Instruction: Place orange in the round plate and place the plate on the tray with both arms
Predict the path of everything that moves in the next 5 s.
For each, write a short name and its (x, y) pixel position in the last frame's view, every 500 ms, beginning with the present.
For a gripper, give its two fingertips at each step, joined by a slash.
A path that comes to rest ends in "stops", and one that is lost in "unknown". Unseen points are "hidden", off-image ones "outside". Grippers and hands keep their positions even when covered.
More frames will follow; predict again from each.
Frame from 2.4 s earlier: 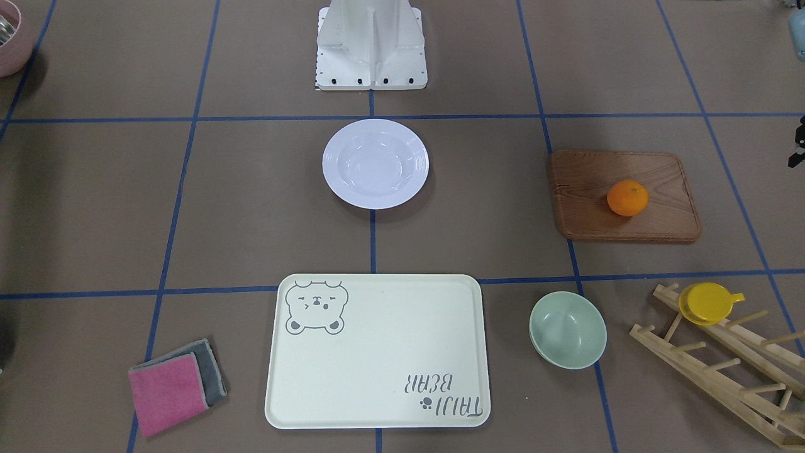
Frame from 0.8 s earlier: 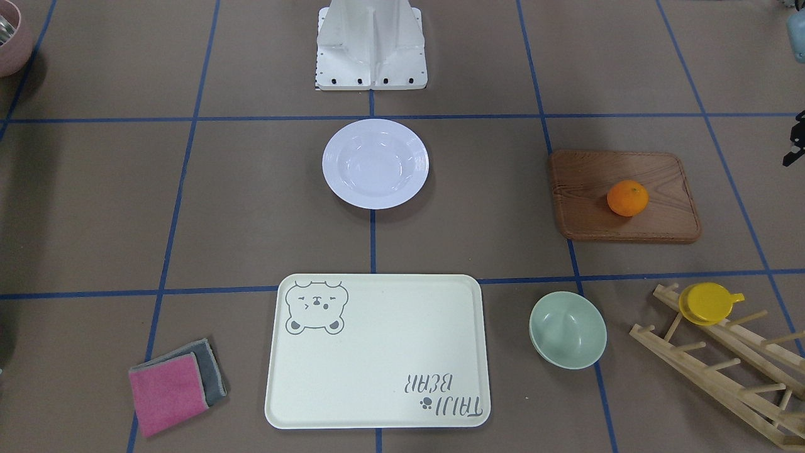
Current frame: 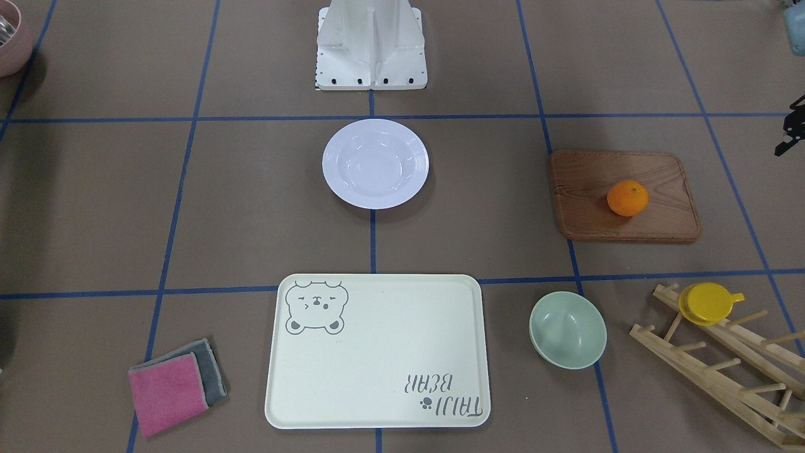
orange: (628, 198) (628, 198) (628, 198) (628, 198) (628, 198) (628, 198) (628, 198) (618, 197) (591, 197) (564, 196) (451, 158)
robot's left gripper: outside/(781, 154) outside/(766, 156) (766, 180)/(716, 156) (657, 180)/(613, 160) (648, 192)/(606, 173) (650, 202)/(609, 183) (652, 204)/(611, 186) (653, 207)/(612, 190) (646, 210)/(607, 194) (595, 208)/(562, 193) (468, 166)/(433, 152)

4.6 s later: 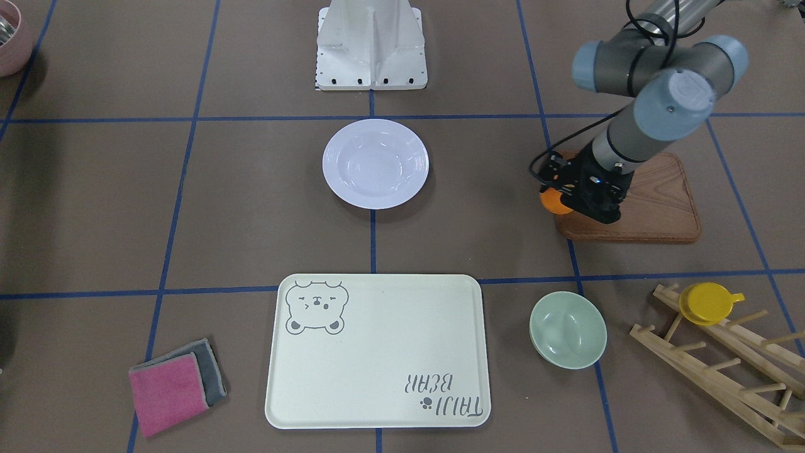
orange: (560, 196) (431, 151) (381, 149) (379, 163) stops
robot's left gripper: (579, 206)/(545, 191) (452, 160)/(417, 146) (397, 159)/(365, 147) (395, 170)/(364, 158) (397, 171)/(367, 160) (399, 177)/(361, 161) (447, 182)/(407, 165) (529, 206)/(488, 186) (608, 223)/(565, 198) (620, 226)/(577, 201) (617, 226)/(574, 201)
robot's right gripper: outside outside outside outside outside outside (24, 202)/outside (169, 181)/(128, 208) (297, 153)/(260, 170) (334, 121)/(310, 135) (334, 122)/(314, 133)

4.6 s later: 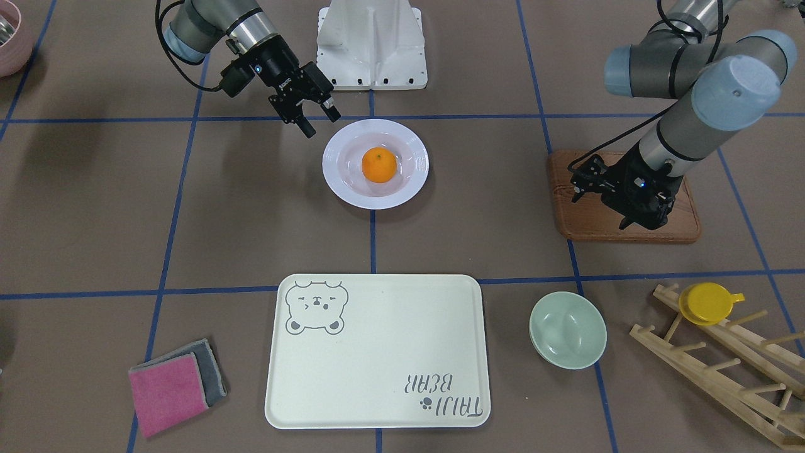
orange: (379, 165) (379, 164) (379, 162) (381, 161) (383, 159) (388, 161) (397, 166) (405, 171) (408, 175) (404, 203) (397, 270)
white round plate: (375, 164) (375, 163) (375, 162) (377, 161) (380, 159) (384, 159) (388, 159) (393, 160) (394, 161) (391, 188) (385, 254)
robot's right gripper: (335, 119)/(312, 133) (335, 124)/(315, 134) (345, 139)/(323, 146) (344, 145)/(324, 152) (344, 146)/(324, 153) (350, 149)/(331, 154) (352, 151)/(344, 154) (351, 148)/(349, 149) (350, 144)/(349, 145) (341, 154)/(341, 154) (333, 240)/(333, 240)

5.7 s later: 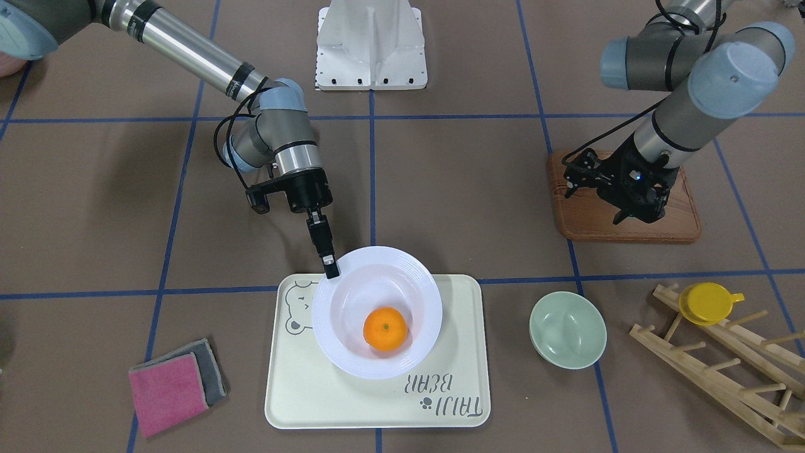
robot's left gripper: (614, 221)/(569, 197) (614, 221)/(569, 197) (614, 221)/(569, 197) (614, 222)/(569, 197) (614, 222)/(569, 198) (615, 222)/(571, 197) (666, 227)/(618, 200) (779, 216)/(725, 188) outside/(785, 176) outside/(786, 174) outside/(771, 176)
robot's right gripper: (333, 273)/(333, 273) (336, 269)/(335, 269) (337, 257)/(335, 258) (337, 195)/(326, 204) (321, 192)/(291, 209) (230, 223)/(187, 246) (83, 238)/(27, 267) outside outside outside outside

